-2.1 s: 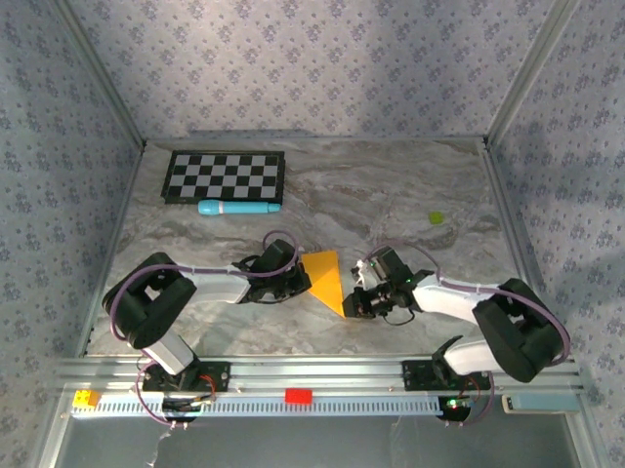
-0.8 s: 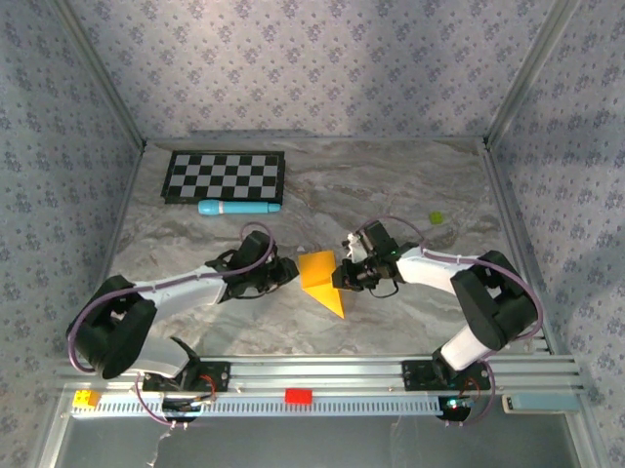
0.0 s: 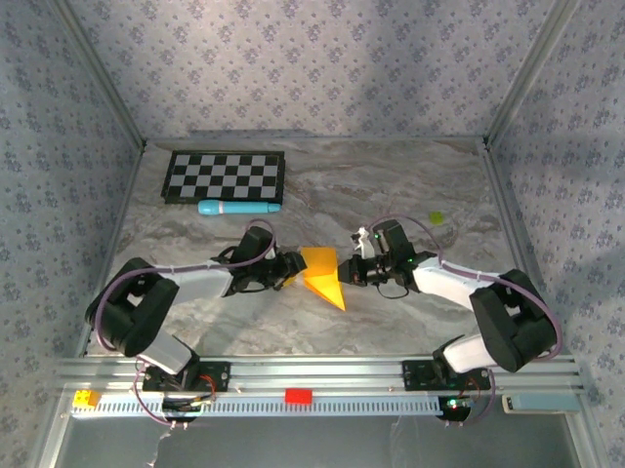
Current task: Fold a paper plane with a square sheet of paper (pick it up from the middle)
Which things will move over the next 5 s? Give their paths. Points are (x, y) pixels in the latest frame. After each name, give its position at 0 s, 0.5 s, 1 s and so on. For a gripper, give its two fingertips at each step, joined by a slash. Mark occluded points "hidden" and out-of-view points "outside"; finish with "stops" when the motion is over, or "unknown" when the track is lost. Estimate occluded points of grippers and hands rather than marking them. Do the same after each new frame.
orange folded paper: (321, 273) (322, 273) (322, 275) (314, 276) stops
robot's left gripper: (296, 277)/(306, 268) (309, 268)/(314, 264) (308, 260)/(308, 260) (302, 260)/(302, 260) (300, 260)/(300, 260) (299, 262)/(299, 262) (297, 265)/(297, 265) (301, 264)/(301, 264) stops
robot's right gripper: (334, 277)/(335, 277) (335, 276)/(335, 277) (343, 279)/(351, 280) (332, 297)/(342, 287) (324, 293)/(335, 282) (345, 261)/(361, 259) (358, 254)/(373, 259) (362, 257)/(377, 262) (348, 261)/(363, 262) (318, 300)/(332, 291) (321, 297)/(332, 289)

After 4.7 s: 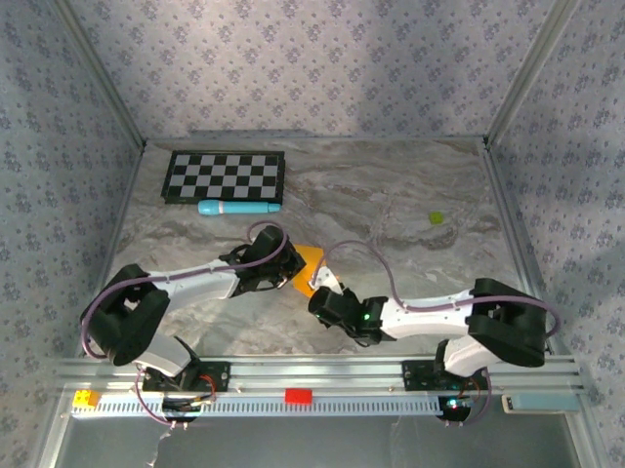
robot's left gripper: (303, 264)/(303, 264) (303, 264)/(303, 264) (303, 264)/(304, 264) (294, 269)/(307, 257) (282, 264)/(295, 250) (286, 264)/(290, 259) (291, 267)/(293, 266) (296, 270)/(296, 270) (305, 271)/(305, 271) stops
robot's right gripper: (317, 300)/(330, 291) (321, 297)/(332, 290) (324, 295)/(329, 291) (326, 291)/(326, 291) (319, 293)/(319, 292) stops

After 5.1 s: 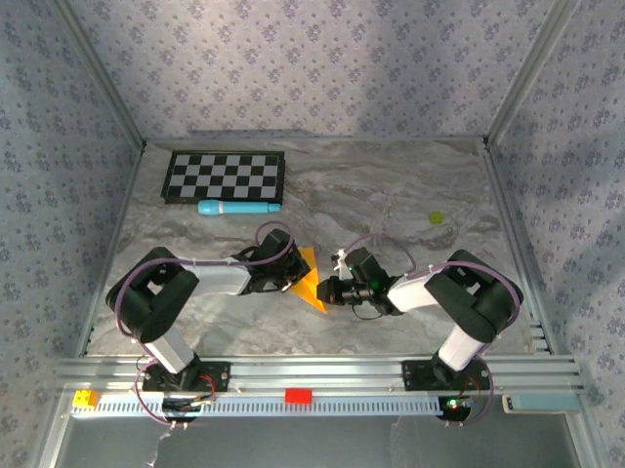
robot's right gripper: (316, 294)/(316, 294) (316, 294)/(316, 294) (316, 293)/(316, 294) (319, 295)/(323, 296) (321, 298)/(324, 299) (323, 302)/(327, 302) (325, 303)/(327, 303) (327, 304)/(329, 305) (318, 292)/(319, 292) (316, 297)/(316, 297) (318, 298)/(318, 299)

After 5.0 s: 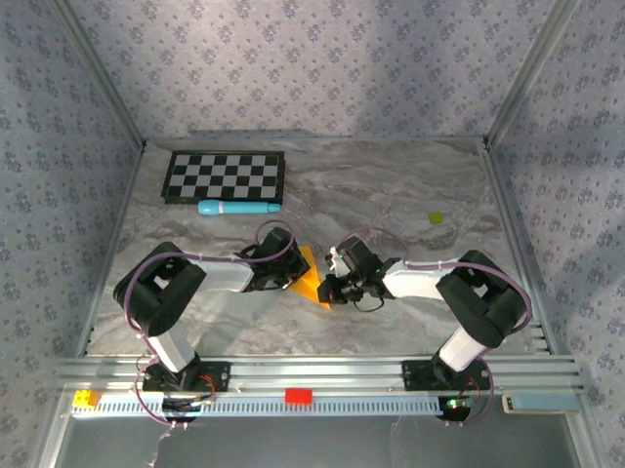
robot's left gripper: (307, 268)/(307, 268) (307, 269)/(307, 269) (306, 269)/(307, 269) (307, 269)/(307, 268) (307, 268)/(307, 268) (307, 268)/(307, 268) (303, 264)/(307, 261) (313, 269)/(314, 268) (309, 270)/(309, 270) (296, 261)/(297, 261) (291, 253)/(292, 252)
robot's right gripper: (318, 298)/(318, 299) (321, 302)/(321, 302) (328, 309)/(328, 310) (312, 285)/(313, 285) (313, 288)/(313, 288) stops

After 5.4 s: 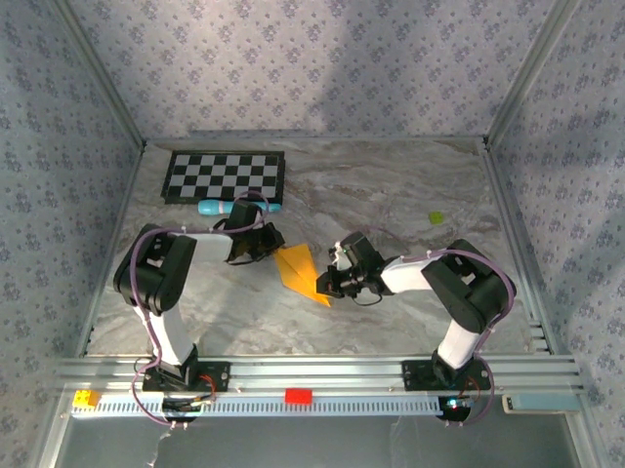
robot's left gripper: (282, 243)/(283, 243) (284, 233)/(287, 232) (308, 269)/(308, 269) (306, 271)/(306, 271) (289, 257)/(289, 257) (283, 246)/(283, 246) (299, 257)/(299, 257) stops
robot's right gripper: (316, 292)/(316, 292) (317, 293)/(317, 293) (317, 292)/(317, 292) (317, 292)/(317, 292) (317, 292)/(317, 292) (318, 293)/(318, 293) (318, 293)/(318, 293) (316, 288)/(316, 288) (305, 282)/(305, 282) (313, 289)/(314, 289) (321, 294)/(321, 294)

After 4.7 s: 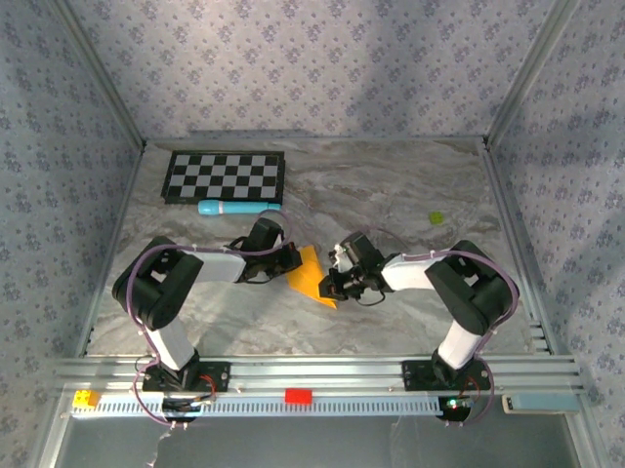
orange folded paper: (305, 274) (306, 275) (308, 276) (309, 277) (310, 277) (310, 276) (309, 275) (309, 275) (311, 273) (338, 244) (378, 235)
robot's left gripper: (300, 262)/(300, 262) (300, 261)/(300, 261) (300, 262)/(300, 262) (300, 262)/(300, 262) (300, 262)/(300, 262) (300, 262)/(300, 262) (300, 262)/(300, 262) (300, 262)/(300, 262) (296, 258)/(303, 254) (281, 240)/(294, 234) (260, 242)/(275, 235)
robot's right gripper: (319, 296)/(319, 296) (326, 301)/(327, 301) (333, 303)/(335, 304) (332, 302)/(340, 306) (333, 303)/(340, 307) (332, 301)/(339, 305) (328, 296)/(335, 300) (328, 295)/(331, 297) (331, 293)/(332, 293) (357, 273)/(357, 273) (392, 263)/(392, 263)

